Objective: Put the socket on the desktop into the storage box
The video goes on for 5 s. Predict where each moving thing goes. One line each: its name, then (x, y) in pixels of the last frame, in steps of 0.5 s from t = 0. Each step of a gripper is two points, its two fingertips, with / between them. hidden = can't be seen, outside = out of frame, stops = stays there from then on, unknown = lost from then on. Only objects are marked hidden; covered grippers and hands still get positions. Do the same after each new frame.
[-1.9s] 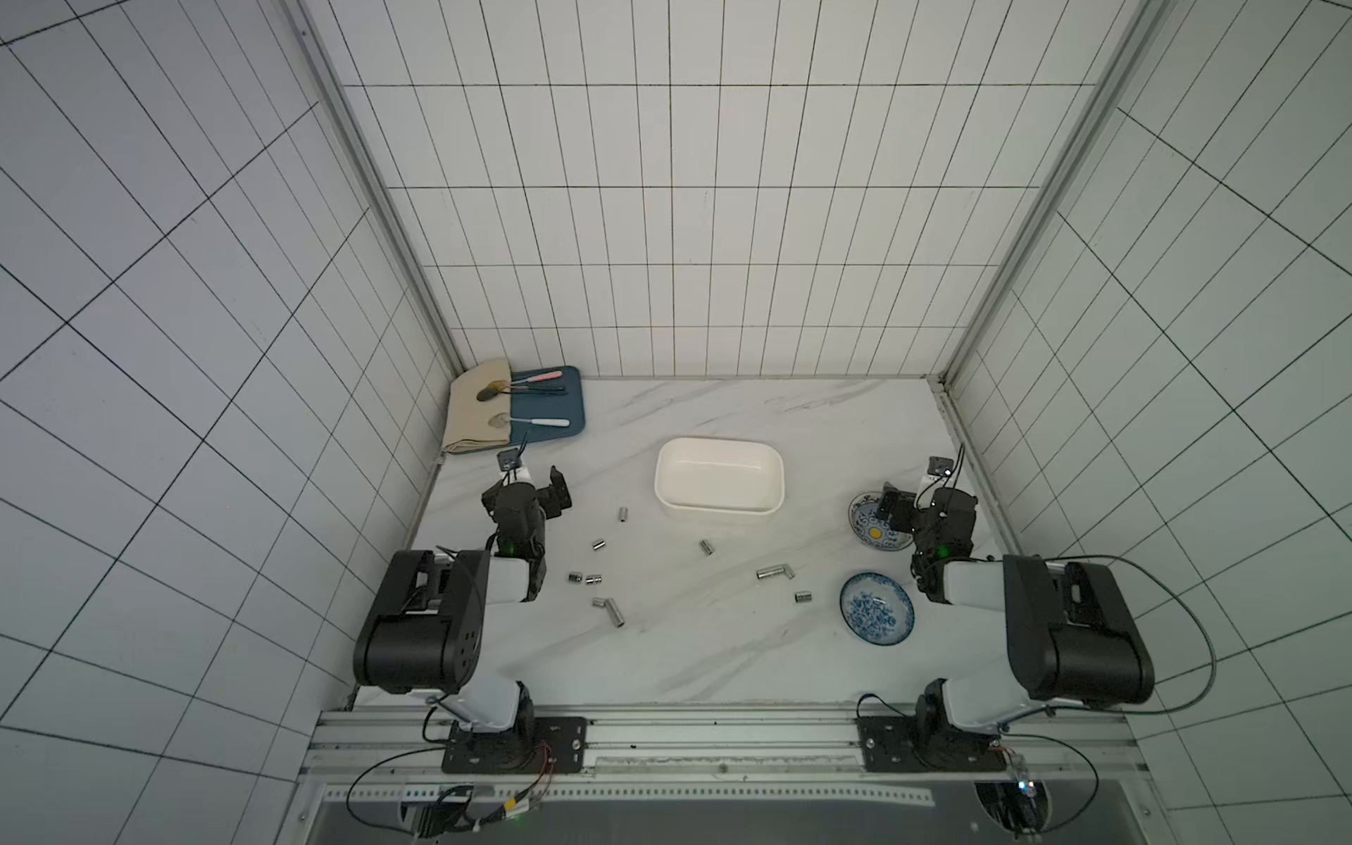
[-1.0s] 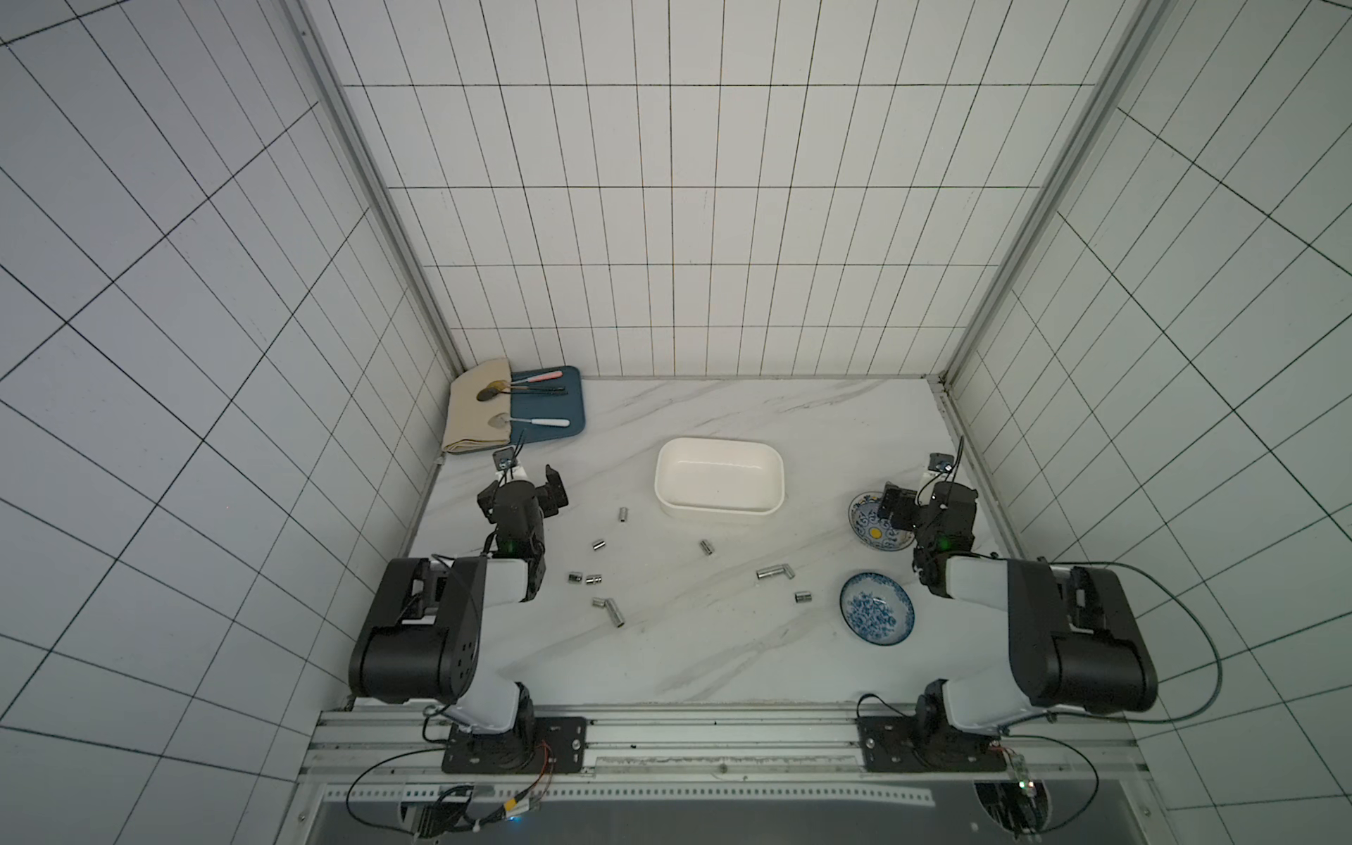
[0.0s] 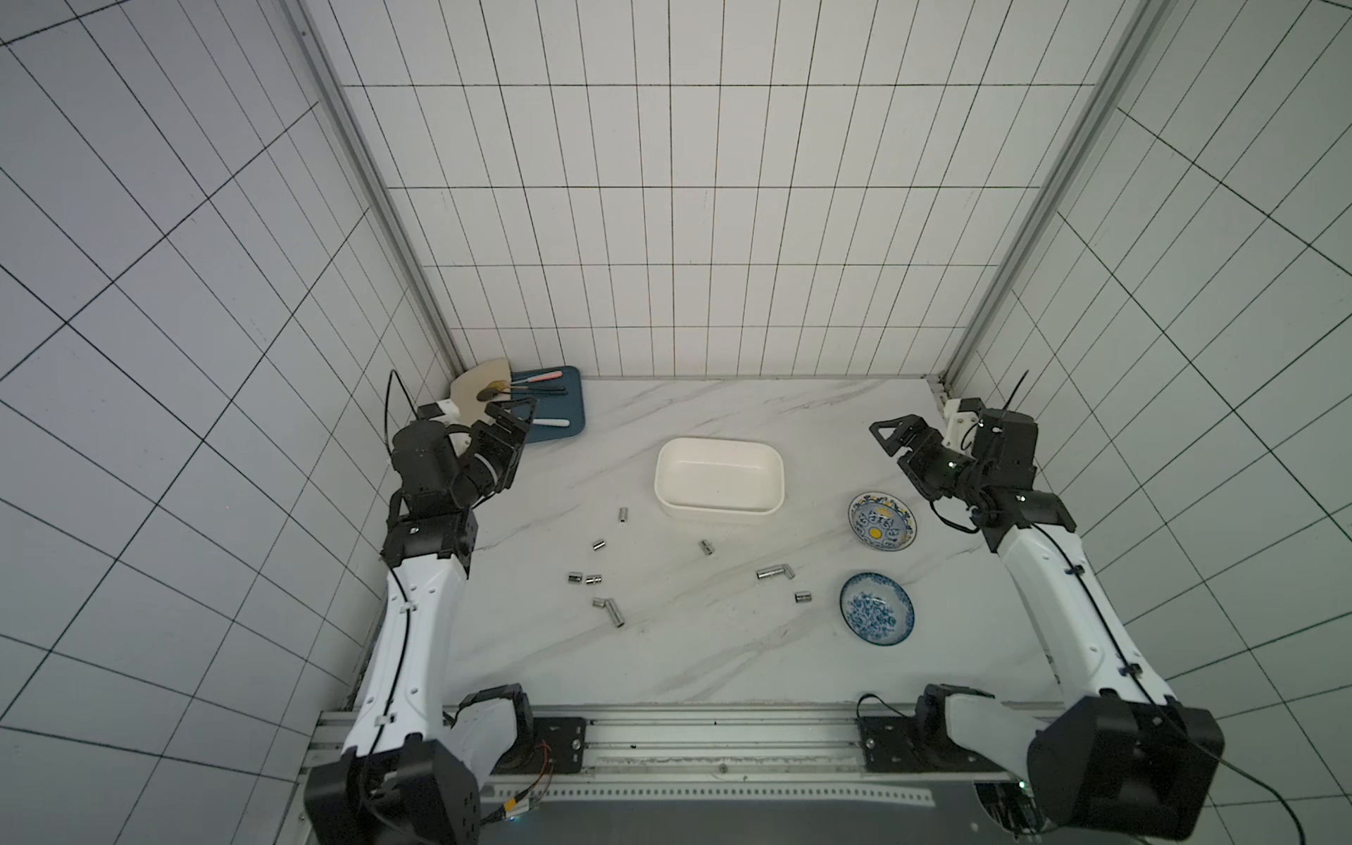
robot's left gripper: (520, 441)/(534, 401) (583, 511)/(611, 480) (619, 552)/(657, 533) (627, 563)/(667, 546) (626, 567)/(665, 547) (625, 566)/(665, 546) (624, 567)/(663, 547) (622, 563)/(662, 543) (615, 546)/(655, 525) (608, 541)/(646, 518) (606, 540)/(644, 517)
robot's right gripper: (873, 426)/(899, 459) (816, 506)/(854, 520) (811, 548)/(841, 549) (788, 564)/(816, 563) (782, 573)/(805, 571) (784, 576)/(802, 574) (789, 575)/(796, 574) (787, 537)/(795, 536) (772, 489)/(779, 488) (763, 464)/(770, 464) (754, 465)/(761, 465)

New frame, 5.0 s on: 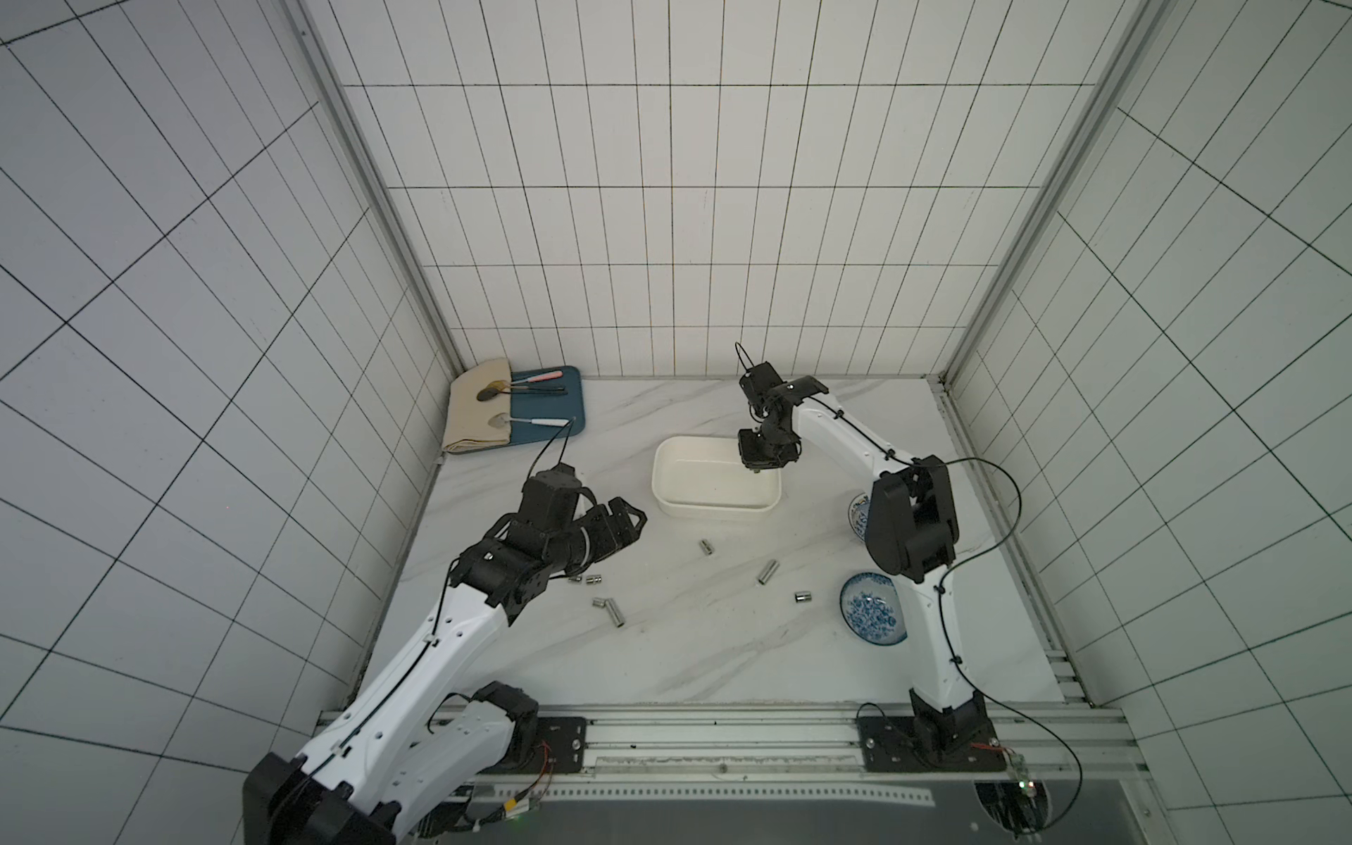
small silver socket: hidden (754, 471) (754, 471) (756, 484) (760, 501) (760, 503) (758, 494) (755, 487) (753, 482) stops
robot's left gripper: (606, 540)/(644, 517) (605, 544)/(643, 520) (603, 545)/(640, 521) (602, 547)/(640, 523) (613, 553)/(652, 532) (640, 567)/(681, 551) (643, 581)/(684, 565) stops
robot's right gripper: (754, 465)/(761, 465) (752, 467)/(758, 467) (747, 465)/(760, 465) (750, 457)/(769, 457) (765, 481)/(786, 481) (782, 522)/(805, 521) (791, 564)/(821, 562) (790, 587)/(819, 585) (788, 599)/(817, 597) stops

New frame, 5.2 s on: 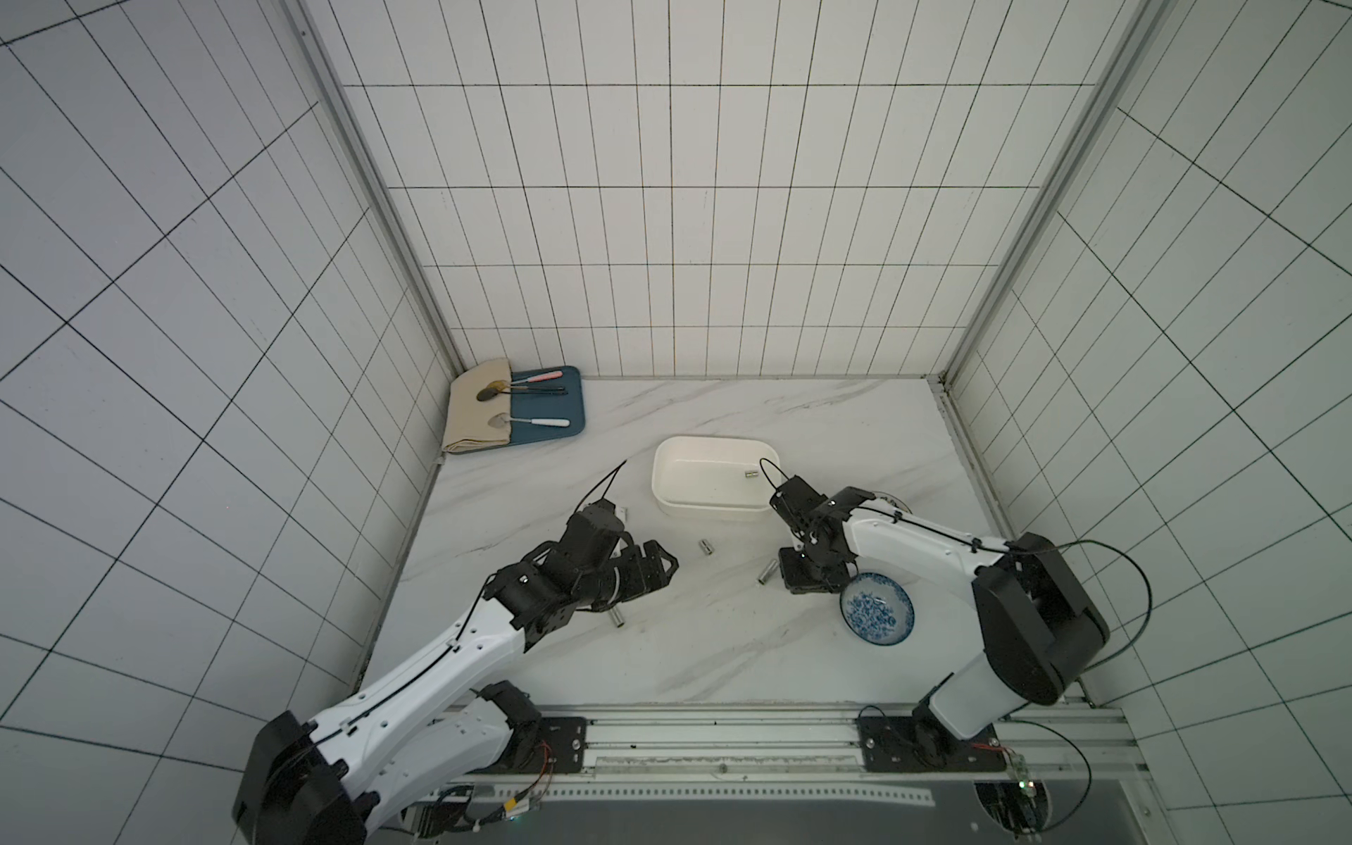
robot's left gripper: (634, 580)/(675, 562) (613, 557)/(653, 536) (600, 543)/(637, 519) (601, 550)/(638, 525) (599, 551)/(636, 526) (599, 552)/(635, 527) (598, 553)/(635, 528) (597, 559)/(635, 535) (624, 573)/(665, 555) (648, 581)/(691, 568) (644, 584)/(687, 569)
robot's right gripper: (793, 590)/(807, 589) (767, 529)/(781, 528) (757, 485)/(771, 484) (745, 473)/(757, 472) (738, 481)/(753, 481) (737, 483)/(754, 482) (734, 478)/(756, 477) (739, 468)/(765, 468) (757, 498)/(785, 496) (772, 549)/(802, 547) (761, 563)/(791, 561)

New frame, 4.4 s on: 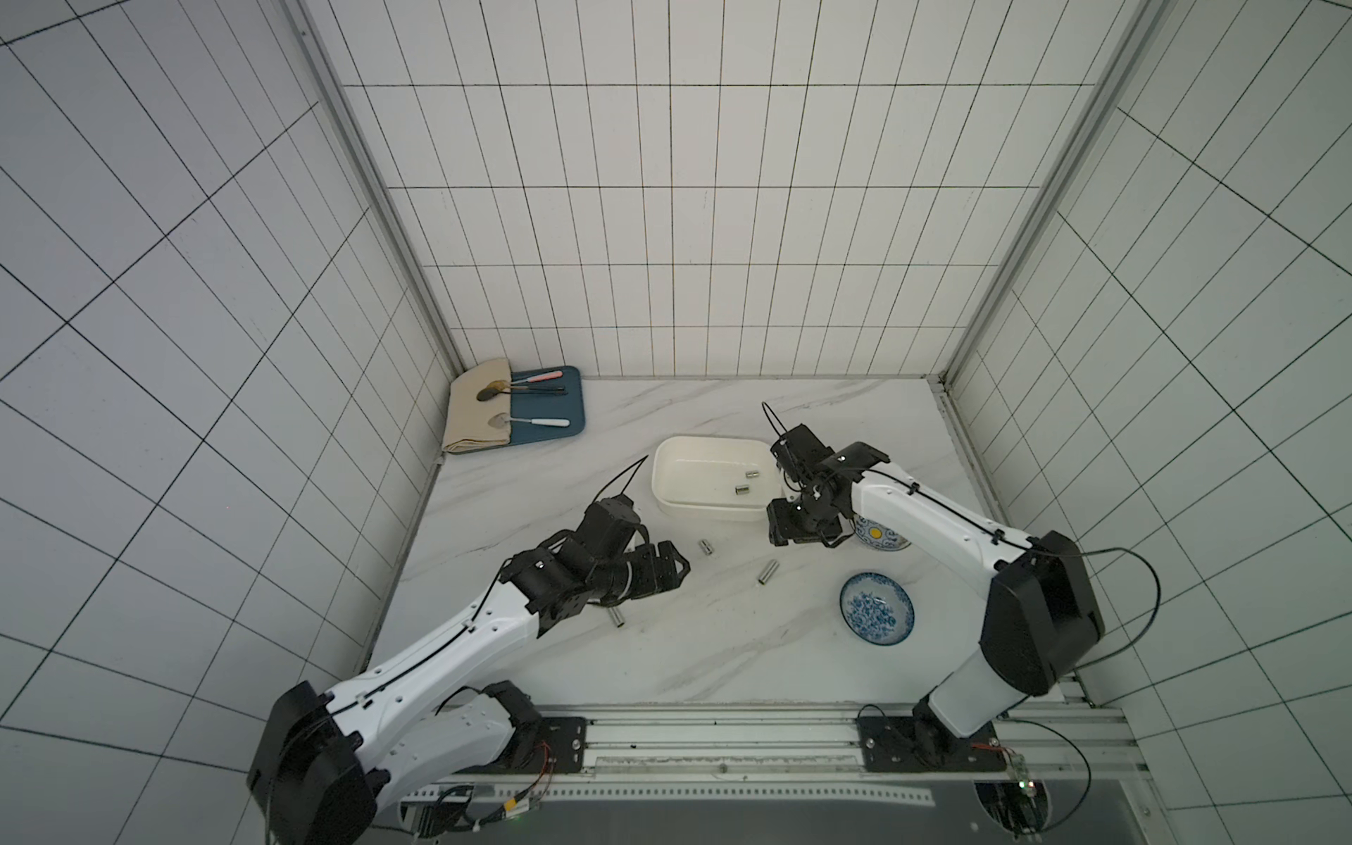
long silver socket: (769, 572) (769, 572) (769, 572) (770, 573) (771, 574) (770, 568) (766, 553) (758, 518) (746, 469) (740, 474) (735, 477)
robot's left gripper: (645, 580)/(688, 567) (646, 583)/(688, 569) (643, 584)/(686, 569) (642, 585)/(684, 570) (639, 587)/(681, 571) (636, 586)/(678, 569) (621, 571)/(661, 551) (609, 566)/(648, 544) stops
robot's right gripper: (771, 540)/(801, 537) (765, 562)/(795, 560) (757, 573)/(785, 571) (758, 577)/(776, 575) (762, 578)/(777, 576) (766, 577)/(775, 576) (765, 565)/(774, 564) (748, 513)/(757, 512) (741, 468)/(750, 467) (732, 466)/(741, 466) (730, 476)/(745, 476)

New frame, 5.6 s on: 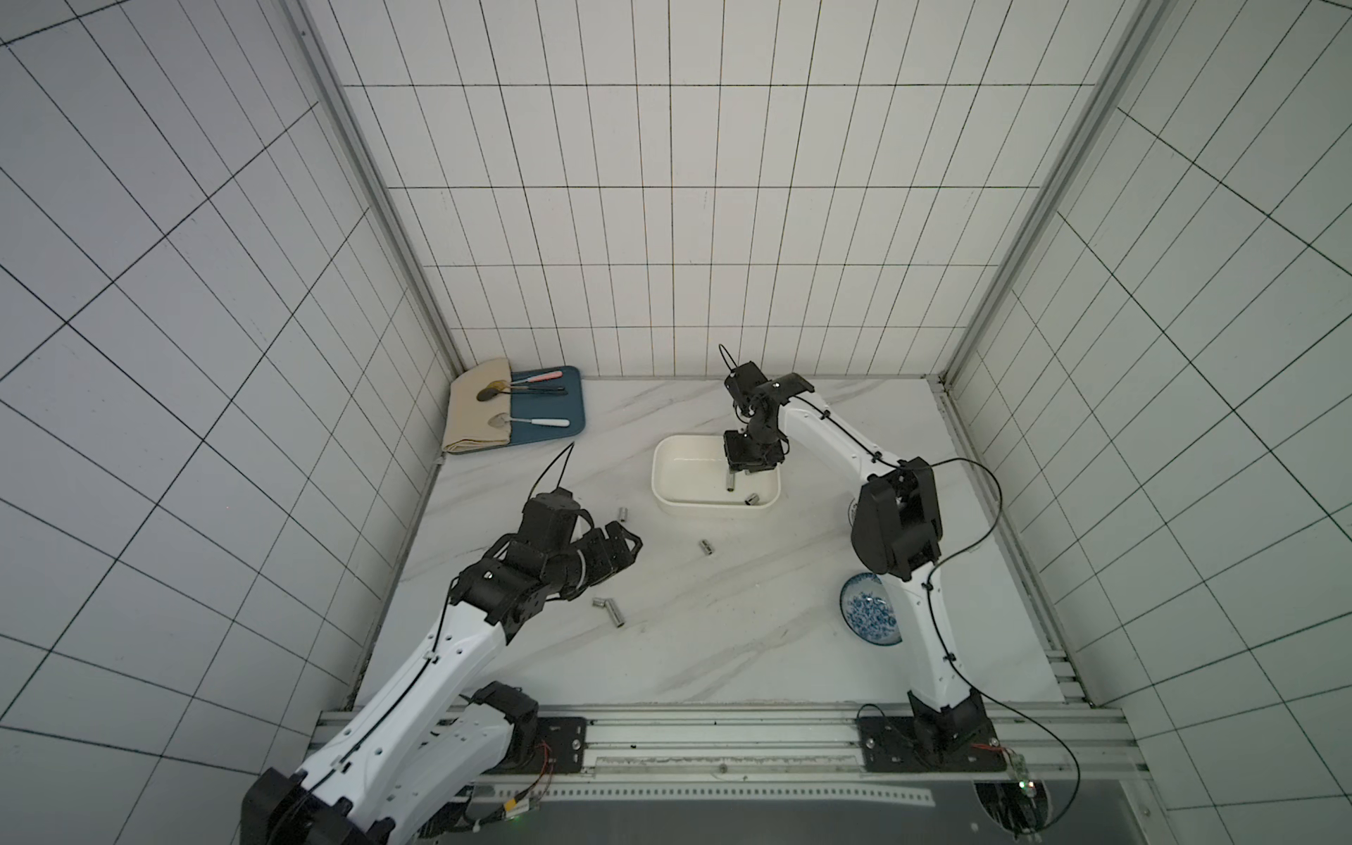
short silver socket: (706, 547) (706, 547) (706, 547) (706, 547) (706, 547) (706, 547) (706, 547) (706, 549) (711, 520) (718, 496) (725, 477)
robot's right gripper: (731, 470)/(750, 469) (730, 487)/(751, 485) (723, 526)/(745, 521) (712, 537)/(733, 531) (701, 543)/(721, 537) (696, 544)/(715, 538) (699, 550)/(713, 545) (701, 550)/(710, 547) (704, 521)/(713, 518) (717, 480)/(725, 479) (721, 475)/(729, 475)

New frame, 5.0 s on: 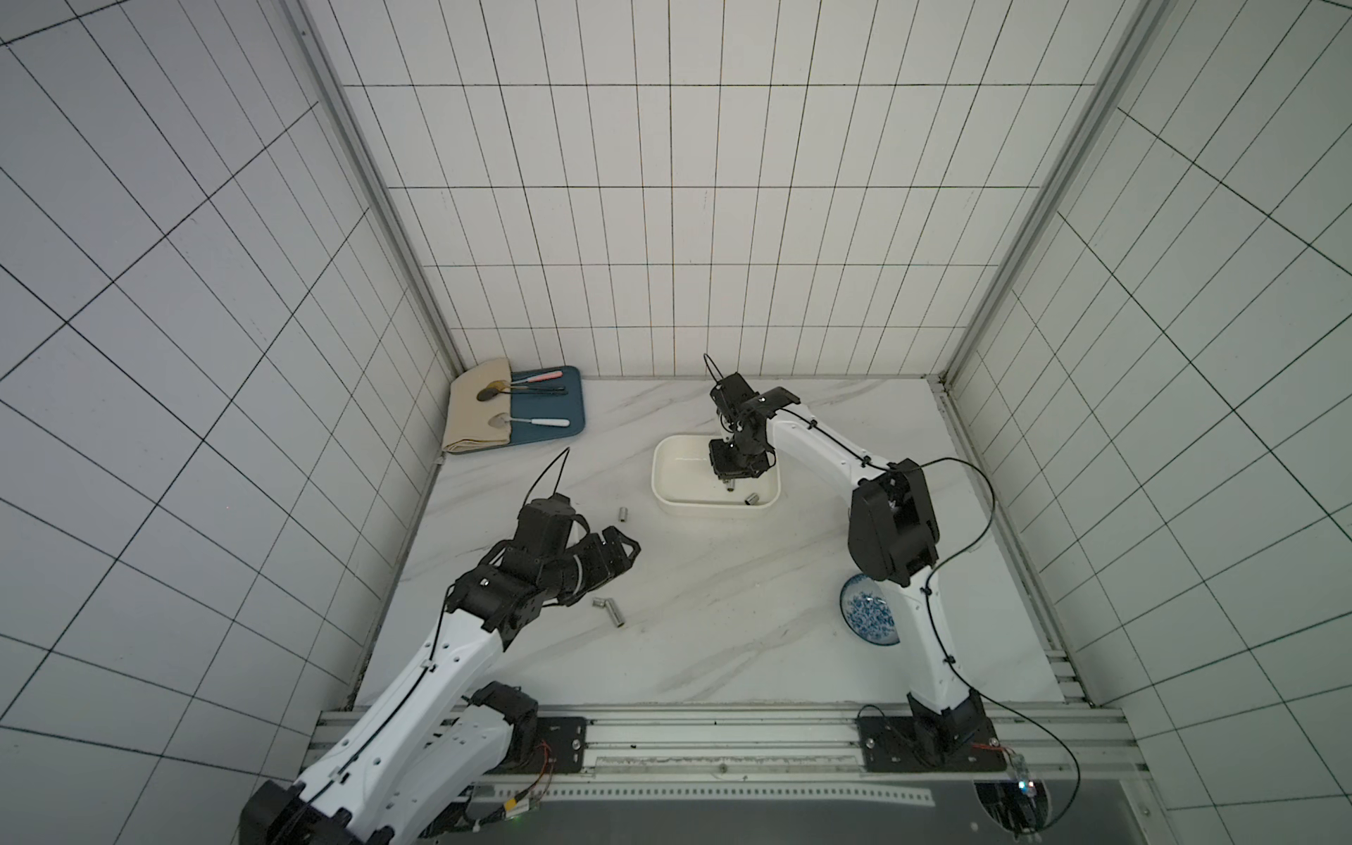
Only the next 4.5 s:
robot's left gripper: (600, 571)/(638, 547) (597, 569)/(633, 544) (595, 570)/(633, 545) (589, 569)/(628, 545) (586, 566)/(627, 543) (586, 552)/(628, 532) (595, 525)/(632, 512) (605, 509)/(632, 504) stops
robot's right gripper: (721, 475)/(729, 475) (716, 476)/(728, 475) (715, 474)/(730, 473) (721, 470)/(737, 469) (721, 484)/(739, 482) (719, 528)/(739, 525) (707, 554)/(727, 548) stops

